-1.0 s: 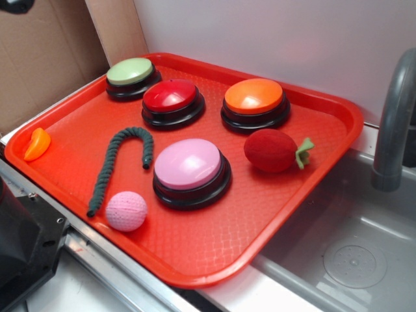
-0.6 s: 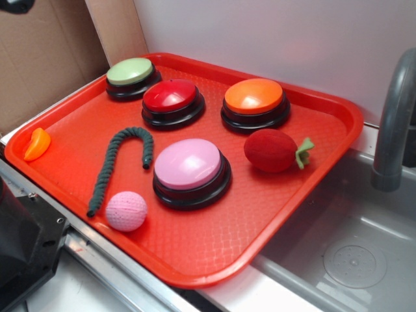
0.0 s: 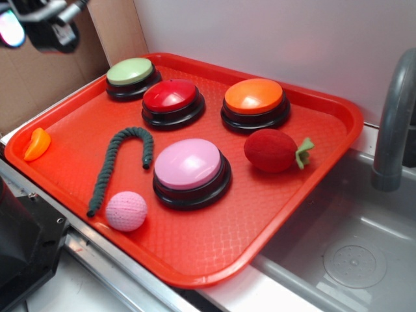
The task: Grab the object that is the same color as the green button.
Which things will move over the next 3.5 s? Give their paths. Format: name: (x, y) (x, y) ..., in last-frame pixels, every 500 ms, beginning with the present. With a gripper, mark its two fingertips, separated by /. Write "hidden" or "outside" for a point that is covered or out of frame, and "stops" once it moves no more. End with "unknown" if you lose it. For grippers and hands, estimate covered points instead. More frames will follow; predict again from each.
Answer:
dark green rope: (116, 160) (116, 160) (116, 160) (116, 160) (116, 160) (106, 143) (95, 126) (85, 109)
robot's right gripper: (27, 52)/(70, 54) (59, 103)/(107, 96) (78, 138)/(124, 128) (94, 162)/(137, 151) (104, 160)/(136, 154) (111, 159)/(127, 156) (102, 143)/(114, 140) (80, 89)/(93, 89)

